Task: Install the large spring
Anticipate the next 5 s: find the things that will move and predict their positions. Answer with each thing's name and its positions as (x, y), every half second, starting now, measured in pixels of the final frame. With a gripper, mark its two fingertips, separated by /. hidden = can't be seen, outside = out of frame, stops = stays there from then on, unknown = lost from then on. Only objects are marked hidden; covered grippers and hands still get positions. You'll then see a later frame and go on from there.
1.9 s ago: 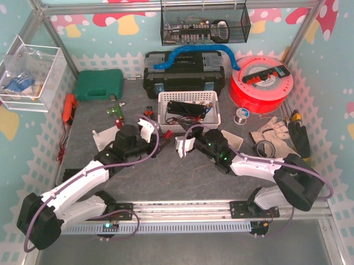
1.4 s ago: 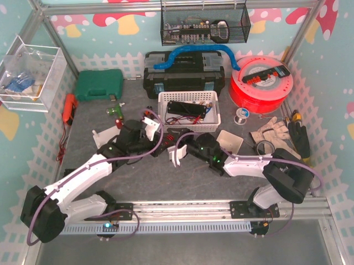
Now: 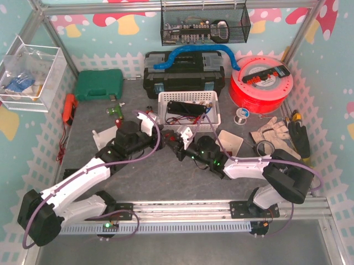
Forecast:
robot's left gripper: (163, 127)/(173, 132) (168, 129)/(174, 133) (170, 131)/(177, 134) (173, 133)/(175, 134) (152, 119)/(157, 120) (105, 118)/(110, 115) (89, 130)/(93, 125) (87, 132)/(90, 128) (86, 128)/(90, 124) (87, 128)/(91, 124) (89, 130)/(93, 126)
robot's right gripper: (165, 140)/(168, 135) (167, 140)/(170, 136) (170, 140)/(174, 135) (170, 140)/(174, 135) (167, 136)/(183, 121) (184, 134)/(203, 122) stops

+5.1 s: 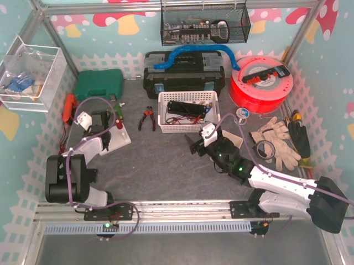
robot's left gripper: (88, 130)/(94, 124) (87, 127)/(101, 112) (112, 119)/(126, 111) (116, 123)/(132, 121) (117, 124)/(131, 115) (119, 124)/(133, 116) (123, 124)/(138, 118) (122, 123)/(138, 117) (120, 122)/(137, 117) (113, 127)/(131, 119) (114, 114)/(128, 107)
robot's right gripper: (186, 135)/(205, 123) (189, 132)/(209, 122) (202, 132)/(222, 132) (218, 135)/(235, 137) (220, 136)/(233, 141) (219, 138)/(225, 146) (223, 142)/(226, 151) (224, 145)/(226, 154) (225, 145)/(227, 151) (228, 140)/(230, 145) (228, 118)/(234, 120)

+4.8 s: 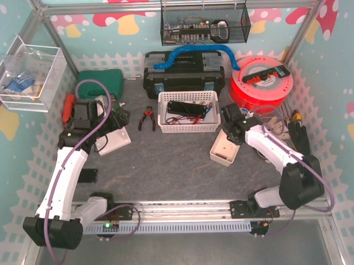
red coil spring: hidden (199, 118) (182, 118) (172, 120) (169, 120) (169, 120) (169, 120) hidden hidden hidden hidden
robot's left gripper: (111, 122)/(129, 114) (124, 112)/(135, 108) (153, 114)/(160, 114) (165, 117)/(172, 117) (169, 119)/(175, 118) (171, 120)/(175, 119) (158, 117)/(162, 116) (103, 127)/(108, 123) (88, 144)/(92, 139) (90, 142)/(93, 137) (93, 141)/(96, 136)
robot's right gripper: (230, 129)/(234, 134) (210, 116)/(215, 115) (178, 122)/(182, 117) (171, 122)/(175, 116) (169, 123)/(173, 117) (170, 123)/(174, 117) (172, 133)/(186, 116) (187, 133)/(205, 119) (192, 133)/(212, 120) stops

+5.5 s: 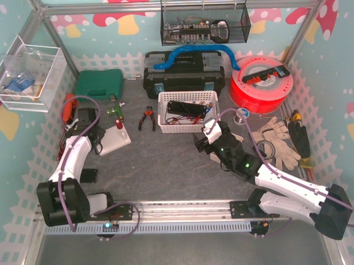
robot's left gripper: (92, 140)/(96, 135) (93, 140)/(96, 136) (93, 141)/(97, 136) (95, 146)/(99, 142) (96, 150)/(103, 142) (96, 138)/(111, 122) (116, 129)/(134, 119) (118, 130)/(137, 121) (126, 128)/(145, 121) (127, 125)/(147, 120) (128, 125)/(147, 119)
robot's right gripper: (194, 134)/(213, 121) (194, 133)/(214, 121) (194, 134)/(213, 121) (194, 135)/(214, 123) (196, 135)/(216, 123) (211, 135)/(232, 135) (213, 137)/(223, 135) (223, 138)/(231, 129) (220, 150)/(225, 138) (220, 158)/(226, 147) (223, 154)/(228, 146)

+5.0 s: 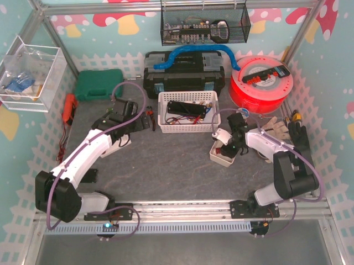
red coil spring: (220, 151) (218, 150) (216, 151) (218, 151) (218, 151) (218, 151) (218, 152) (218, 152) (218, 146) (210, 127) (185, 118)
robot's left gripper: (128, 125)/(147, 119) (127, 125)/(147, 119) (127, 125)/(147, 119) (127, 125)/(147, 120) (128, 125)/(148, 120) (126, 129)/(146, 124) (126, 130)/(146, 125) (126, 131)/(146, 125) (125, 130)/(145, 124) (136, 121)/(152, 116) (158, 114)/(167, 112)
robot's right gripper: (223, 154)/(228, 146) (220, 153)/(225, 145) (222, 153)/(224, 149) (221, 148)/(225, 141) (220, 150)/(221, 141) (222, 152)/(221, 143) (220, 156)/(217, 147) (220, 155)/(218, 149) (221, 149)/(219, 144) (210, 129)/(212, 124) (182, 122)/(185, 117)

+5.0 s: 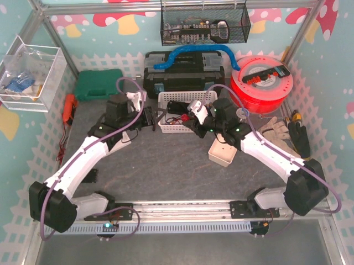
red coil spring: (186, 118) (176, 120) (170, 122) (166, 123) hidden hidden hidden hidden hidden (124, 137) (124, 137)
robot's left gripper: (157, 114)/(165, 112) (169, 121)/(175, 120) (171, 122)/(175, 121) (166, 123)/(169, 122) (126, 117)/(131, 114) (116, 126)/(121, 123) (117, 130)/(122, 128) (118, 131)/(123, 128) (119, 133)/(124, 131) (116, 131)/(128, 126) (116, 110)/(136, 108)
robot's right gripper: (183, 123)/(186, 117) (172, 125)/(175, 120) (169, 126)/(172, 120) (170, 131)/(176, 118) (182, 129)/(198, 113) (185, 127)/(201, 112) (185, 127)/(202, 112) (186, 127)/(204, 112) (187, 127)/(204, 112) (192, 125)/(212, 113) (232, 114)/(255, 112)

